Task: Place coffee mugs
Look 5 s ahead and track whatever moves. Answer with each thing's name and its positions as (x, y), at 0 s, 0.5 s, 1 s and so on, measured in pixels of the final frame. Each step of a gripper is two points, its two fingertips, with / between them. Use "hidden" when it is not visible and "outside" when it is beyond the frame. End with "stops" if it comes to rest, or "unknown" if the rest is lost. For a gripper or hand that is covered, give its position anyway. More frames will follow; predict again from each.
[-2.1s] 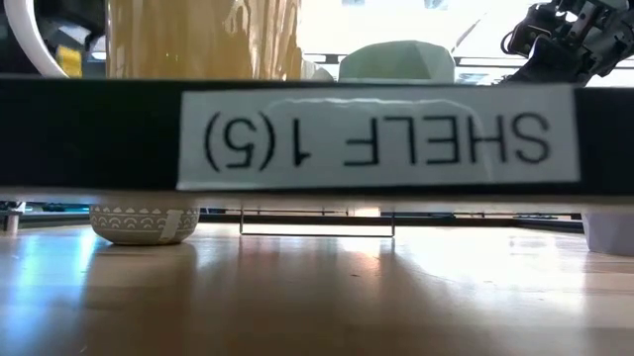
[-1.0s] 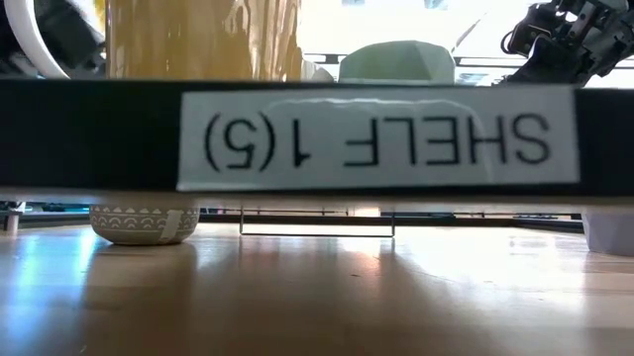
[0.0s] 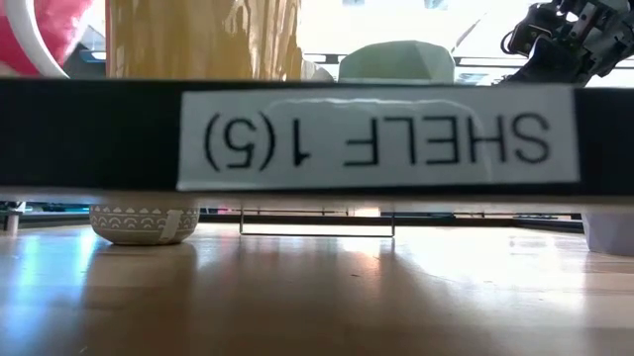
black robot gripper: (483, 111)/(515, 123) (483, 111)/(515, 123) (483, 111)/(515, 123) (483, 111)/(515, 123) (483, 111)/(515, 123) (483, 111)/(515, 123) (484, 109)/(516, 121) (491, 92)/(523, 103) (520, 49)/(558, 59) (566, 49)/(610, 71) (589, 95)/(632, 116)

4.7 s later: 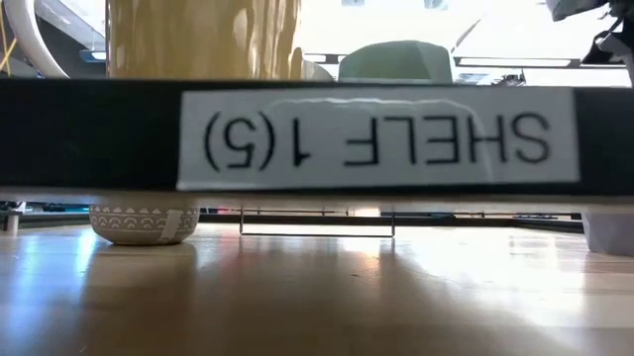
lavender faceted mug: (616, 214) (616, 214) (616, 214) (593, 163) (564, 100) (535, 36) (515, 3) (484, 11) (429, 22) (421, 35) (433, 48)
black robot gripper: (586, 61)/(632, 91) (591, 117)/(631, 132) (594, 174)/(628, 178) outside outside outside outside outside outside outside outside

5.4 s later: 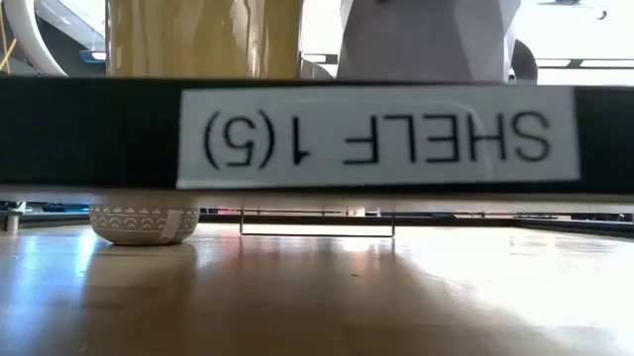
black robot gripper: (382, 0)/(416, 0) (381, 2)/(416, 0) (381, 4)/(416, 0) outside outside outside outside outside outside (540, 118)/(590, 124) (580, 137)/(627, 143)

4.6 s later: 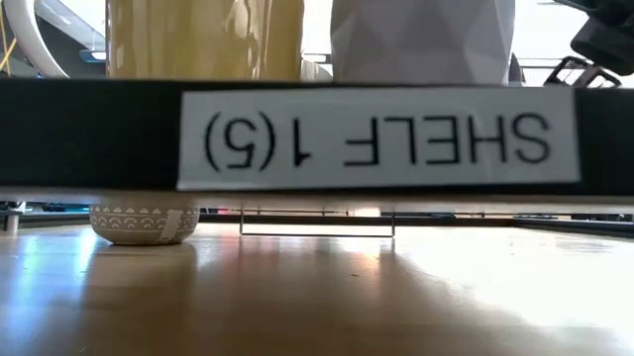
black robot gripper: (547, 123)/(602, 129) (588, 140)/(632, 146) outside outside outside outside outside outside outside outside outside

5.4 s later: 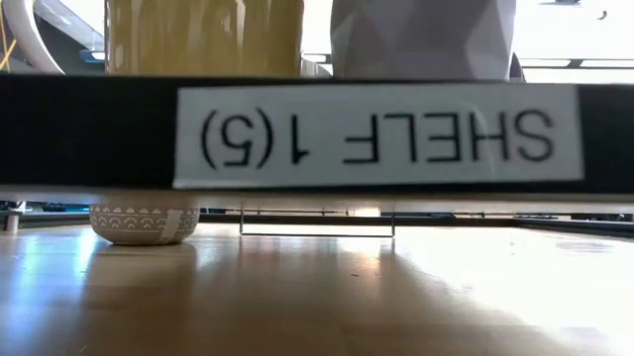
lavender faceted mug: (425, 53) (418, 53) (404, 51) (392, 49) (401, 48) (411, 48) (412, 50) (389, 53) stops
blue and white patterned mug: hidden (540, 0) (518, 2) (500, 5) (515, 2) (529, 0) (535, 2) hidden (586, 10) (564, 12) (550, 23)

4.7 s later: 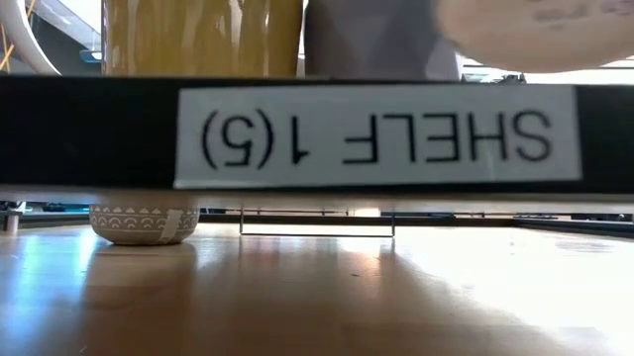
blue and white patterned mug: (550, 14) (550, 30) (537, 28) (535, 26) (537, 27) (539, 30) (541, 33) (543, 36) (539, 36) (535, 37) (533, 38)

